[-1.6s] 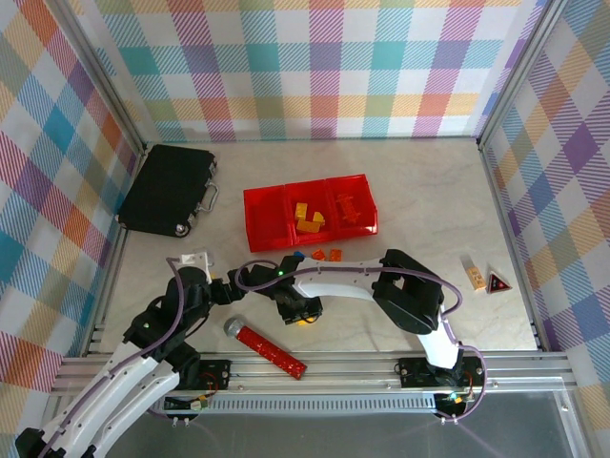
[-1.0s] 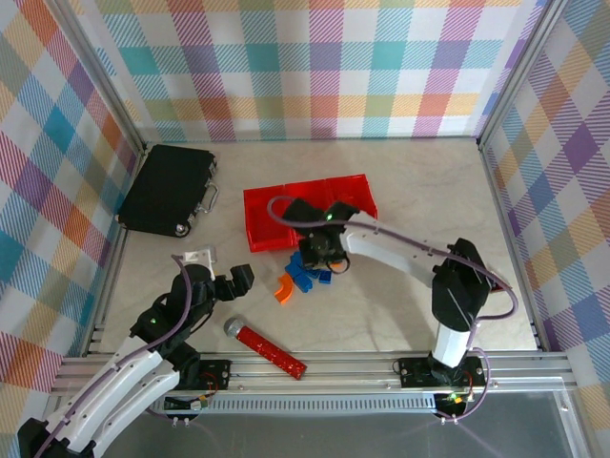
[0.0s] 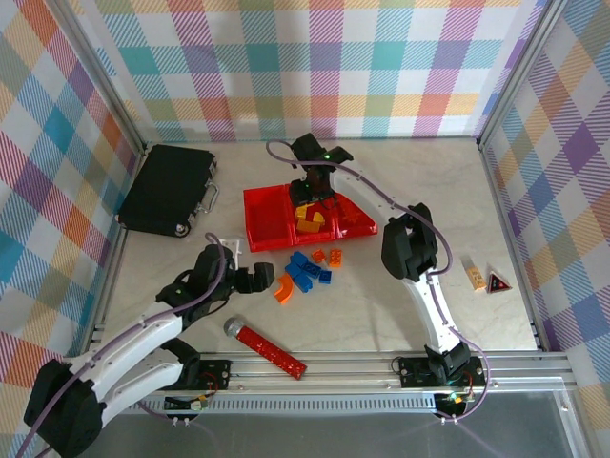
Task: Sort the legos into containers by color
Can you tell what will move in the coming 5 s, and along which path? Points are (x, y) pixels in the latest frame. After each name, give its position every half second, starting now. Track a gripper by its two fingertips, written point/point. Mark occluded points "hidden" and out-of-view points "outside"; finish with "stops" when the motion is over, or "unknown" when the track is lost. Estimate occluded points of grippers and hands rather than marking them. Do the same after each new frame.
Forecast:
rectangular orange lego brick: (335, 257) (335, 257) (335, 257) (335, 257) (335, 257) (335, 259) (337, 256) (339, 242) hidden hidden hidden
robot's left gripper: (241, 269)/(270, 269) (251, 272)/(280, 273) (255, 266)/(284, 267) (264, 266)/(293, 268) (264, 265)/(295, 267) (265, 261)/(295, 263) (267, 261)/(296, 264) (264, 262)/(294, 264) (264, 261)/(294, 263) (262, 262)/(292, 265) (260, 256)/(291, 259)
robot's right gripper: (298, 201)/(313, 197) (298, 202)/(320, 196) (324, 234)/(346, 233) (336, 242)/(359, 243) (333, 251)/(354, 254) (327, 256)/(349, 259) (333, 257)/(349, 259) (338, 250)/(348, 250) (344, 192)/(353, 191) (346, 189)/(355, 189) (341, 193)/(358, 191)

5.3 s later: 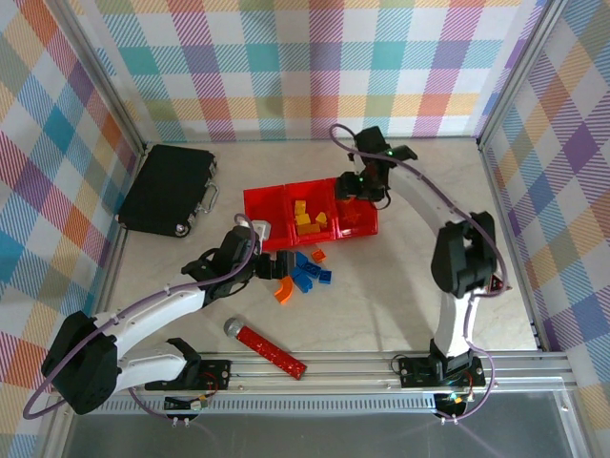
small square orange lego brick: (318, 256) (318, 256) (318, 256) (320, 257) (323, 259) (325, 261) (326, 262) (327, 262) hidden hidden (347, 197)
robot's left gripper: (259, 254)/(290, 257) (260, 254)/(290, 260) (247, 256)/(278, 261) (241, 257)/(272, 260) (238, 257)/(270, 260) (237, 259)/(269, 262) (236, 259)/(268, 261) (235, 259)/(267, 262) (235, 261)/(267, 264) (233, 267)/(265, 269) (236, 272)/(268, 273)
robot's right gripper: (339, 197)/(358, 197) (310, 245)/(329, 243) (316, 256)/(333, 254) (312, 254)/(329, 251) (310, 252)/(327, 249) (320, 257)/(336, 254) (322, 257)/(337, 254) (327, 258)/(336, 257) (336, 204)/(346, 203) (346, 191)/(356, 190) (340, 188)/(359, 188)

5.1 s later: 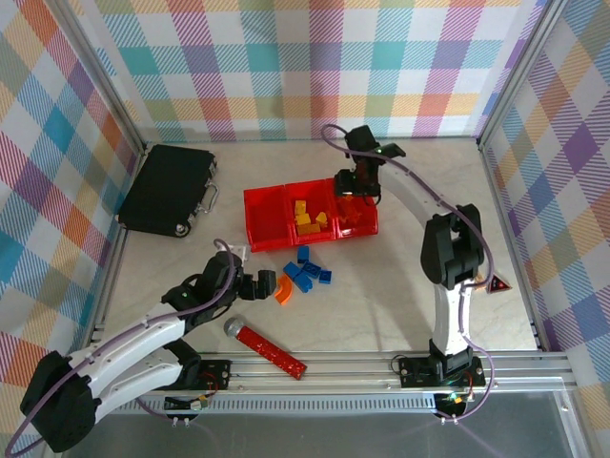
curved orange lego piece: (284, 288) (284, 288) (284, 288) (284, 288) (287, 287) (292, 284) (295, 282) (295, 281) (296, 282) (296, 282) (298, 270)
robot's left gripper: (240, 273)/(271, 275) (261, 266)/(292, 271) (273, 272)/(301, 274) (266, 280)/(285, 282) (266, 286)/(280, 286) (278, 282)/(289, 282) (275, 278)/(293, 279) (277, 284)/(292, 285) (283, 284)/(297, 285) (289, 286)/(296, 287) (292, 285)/(292, 285)
robot's right gripper: (341, 192)/(361, 191) (351, 207)/(372, 208) (356, 219)/(377, 221) (359, 224)/(380, 227) (360, 227)/(381, 230) (360, 226)/(381, 229) (360, 226)/(381, 229) (360, 227)/(381, 230) stops

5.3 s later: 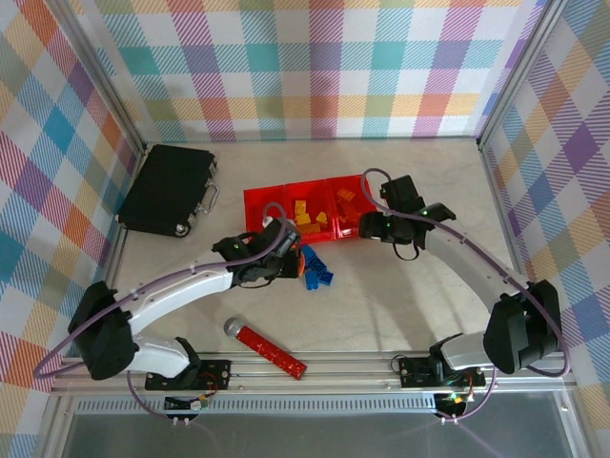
curved orange lego piece: (298, 262) (344, 207) hidden hidden hidden hidden (353, 198) stops
robot's left gripper: (293, 263)/(293, 263) (337, 206)/(337, 206) (356, 197)/(356, 197) (359, 193)/(359, 193) (354, 198)/(355, 199) (339, 192)/(363, 199) (304, 206)/(329, 212) (295, 264)/(319, 264) (295, 274)/(317, 272) (297, 276)/(316, 274) (296, 278)/(314, 276)
robot's right gripper: (365, 229)/(387, 231) (387, 209)/(414, 214) (398, 220)/(428, 225) (399, 228)/(430, 234) (398, 229)/(428, 234) (398, 230)/(429, 236) (388, 233)/(417, 240) (381, 233)/(409, 240) stops

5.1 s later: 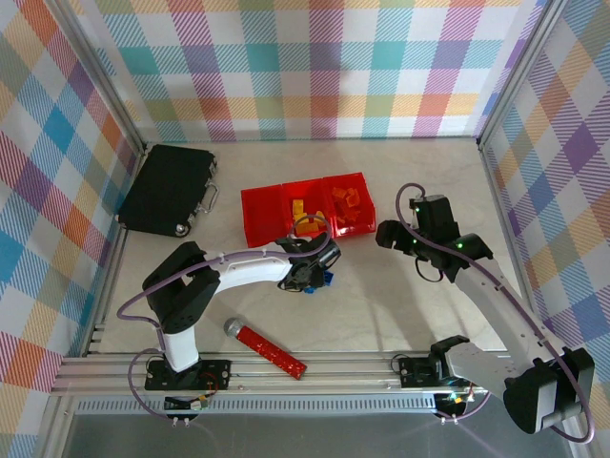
blue lego brick: (310, 284) (307, 286) (304, 279) (277, 237) (263, 211) hidden hidden (266, 216) (266, 216) (266, 216) hidden
robot's left gripper: (296, 279)/(314, 278) (297, 282)/(311, 281) (299, 276)/(309, 275) (269, 227)/(280, 225) (256, 201)/(266, 199) (250, 204)/(269, 199) (266, 232)/(293, 235) (287, 260)/(313, 278) (291, 257)/(314, 278) (295, 258)/(310, 271) (296, 259)/(305, 266)

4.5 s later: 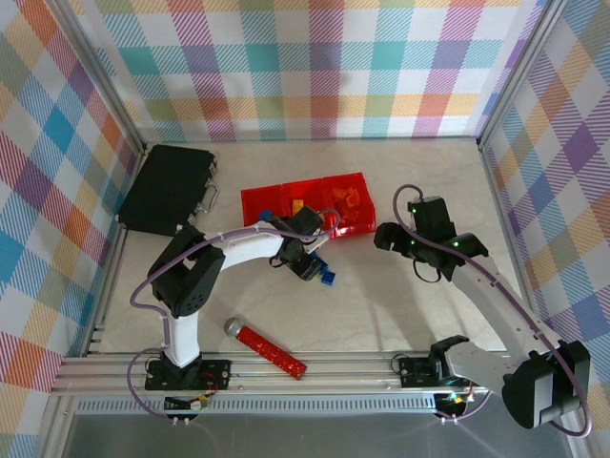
robot's left gripper: (295, 258)/(310, 271) (296, 258)/(305, 265) (263, 216)/(276, 219) (250, 204)/(264, 205) (248, 197)/(272, 199) (280, 249)/(309, 257) (307, 274)/(339, 286) (311, 276)/(343, 287) (320, 277)/(346, 286) (326, 277)/(341, 282) (326, 266)/(336, 269)
robot's right gripper: (381, 236)/(409, 243) (381, 236)/(409, 243) (380, 236)/(407, 244) (380, 237)/(407, 244) (379, 237)/(406, 244) (380, 236)/(407, 243) (384, 237)/(413, 245) (385, 240)/(418, 249) stops

